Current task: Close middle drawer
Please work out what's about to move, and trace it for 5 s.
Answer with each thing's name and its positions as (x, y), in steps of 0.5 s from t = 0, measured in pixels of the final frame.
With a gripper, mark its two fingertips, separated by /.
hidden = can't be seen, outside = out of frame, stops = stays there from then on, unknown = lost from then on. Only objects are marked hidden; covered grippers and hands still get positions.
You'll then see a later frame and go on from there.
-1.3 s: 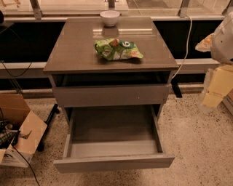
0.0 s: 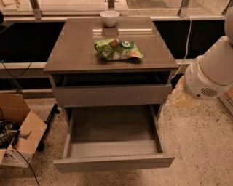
gray wooden drawer: (114, 137) (114, 137) (114, 137) (114, 137) (114, 137) (114, 137) (114, 137) (114, 137) (114, 137) (114, 137) (114, 132)
robot gripper: (171, 96)/(170, 102) (167, 105)/(166, 112) (162, 115)/(161, 121) (160, 123)/(159, 128) (160, 128)/(159, 133) (163, 139)/(163, 144) (166, 150)/(166, 154) (163, 156)/(162, 161) (157, 163)/(157, 167) (149, 166)/(150, 170) (142, 163)/(143, 167)

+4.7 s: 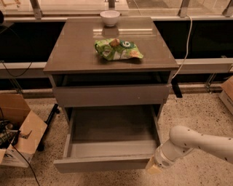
gray wooden drawer: (114, 137) (114, 132) (114, 132) (113, 121) (112, 110) (112, 108) stops
robot gripper: (146, 167)/(147, 171) (142, 162)/(142, 166) (140, 159)/(141, 163) (132, 152)/(133, 155) (125, 144)/(126, 147) (125, 143)/(126, 147) (124, 140)/(125, 143) (125, 134)/(125, 136) (126, 130)/(126, 133) (126, 130)/(125, 134) (126, 129)/(123, 138)

